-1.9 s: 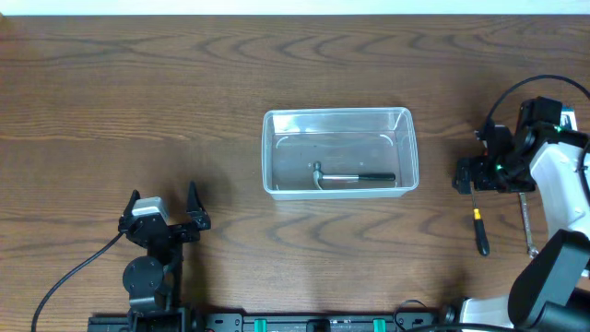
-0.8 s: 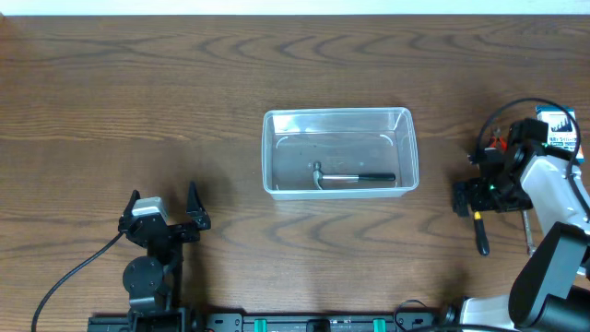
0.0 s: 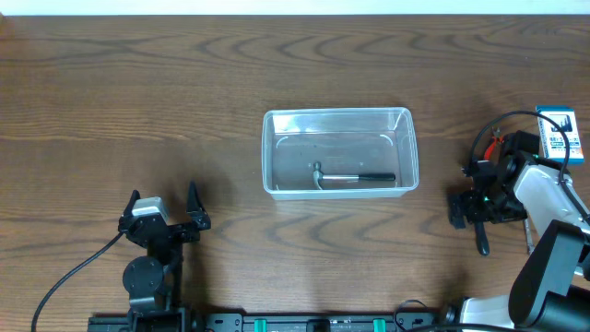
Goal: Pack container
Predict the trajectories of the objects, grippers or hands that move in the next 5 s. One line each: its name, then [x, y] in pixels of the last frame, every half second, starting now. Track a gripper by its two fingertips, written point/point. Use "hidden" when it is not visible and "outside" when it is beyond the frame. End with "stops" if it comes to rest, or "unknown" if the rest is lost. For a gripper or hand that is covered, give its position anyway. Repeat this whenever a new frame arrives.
black and yellow screwdriver: [479, 222] [479, 222] [479, 222] [479, 222] [479, 222] [479, 222] [479, 222] [479, 222] [490, 200] [485, 164] [414, 100]
robot's right gripper: [453, 220]/[494, 215] [460, 224]/[502, 222] [458, 228]/[500, 226] [458, 229]/[500, 227] [460, 228]/[499, 226] [467, 228]/[493, 227] [474, 227]/[486, 226] [477, 227]/[483, 226] [478, 225]/[483, 225] [499, 164]/[504, 164] [421, 96]/[425, 92]

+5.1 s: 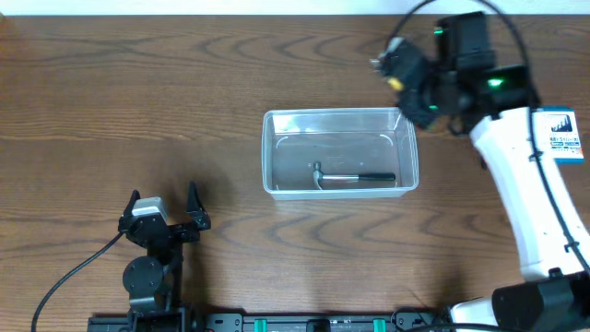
black and yellow screwdriver: [399, 88] [364, 120] [337, 149] [338, 163] [340, 170] [339, 179] [336, 185] stops
robot's right gripper: [399, 93]/[403, 89] [357, 119]/[359, 114] [344, 156]/[346, 151] [344, 169]/[345, 165] [345, 176]/[346, 172] [345, 177]/[348, 164] [335, 142]/[355, 104] [411, 88]/[463, 59] [495, 70]/[560, 78] [526, 109]/[575, 135] [493, 127]/[541, 136]

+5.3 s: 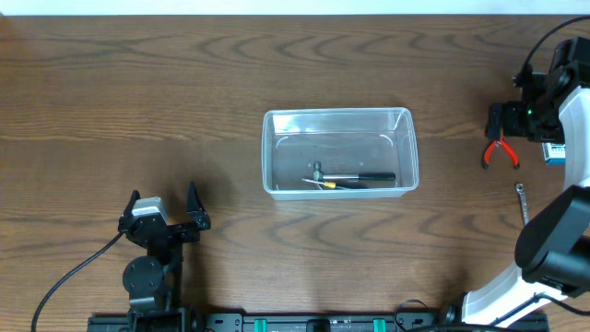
robot's right gripper: [488, 131]/[534, 135] [467, 139]/[510, 141] [466, 138]/[507, 147] [471, 138]/[512, 149] [466, 141]/[506, 153] [467, 138]/[506, 151] [466, 140]/[505, 153] [467, 142]/[507, 154] [465, 142]/[505, 153] [464, 146]/[504, 156] [463, 146]/[501, 156]

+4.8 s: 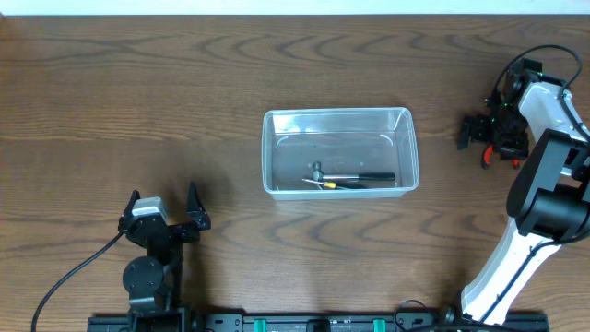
red-handled pliers: [501, 150] [501, 150] [501, 150] [501, 150] [500, 150] [499, 149] [498, 147] [498, 127] [423, 72] [361, 108] [350, 141]
robot's right gripper: [462, 148]/[502, 158] [466, 145]/[498, 153] [471, 146]/[494, 151] [474, 146]/[493, 152] [477, 146]/[491, 152] [481, 148]/[488, 151] [485, 149]/[486, 150] [483, 132]/[485, 133] [427, 68]/[428, 67] [357, 124]/[358, 123] [355, 151]/[356, 149]

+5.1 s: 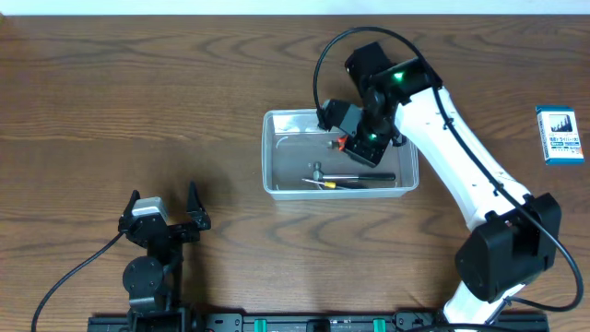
red-handled pliers: [349, 146] [345, 156] [342, 165] stops
robot's right gripper: [354, 156]/[355, 155] [346, 170]/[347, 169] [345, 180]/[347, 177] [342, 179]/[350, 169] [362, 121]/[400, 94] [465, 109]/[527, 92] [512, 155]/[574, 158] [511, 170]/[566, 167] [515, 190]/[565, 191] [523, 201]/[569, 200] [511, 210]/[553, 207]

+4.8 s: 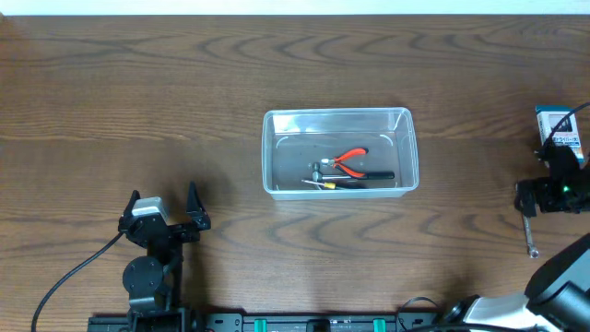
robot's right gripper: [518, 204]/[562, 201] [509, 211]/[550, 209] [514, 213]/[557, 211] [510, 218]/[552, 216] [504, 225]/[546, 223] [506, 225]/[548, 224] [505, 226]/[548, 225] [505, 226]/[547, 225] [504, 225]/[546, 224] [504, 225]/[545, 224] [506, 225]/[540, 224]

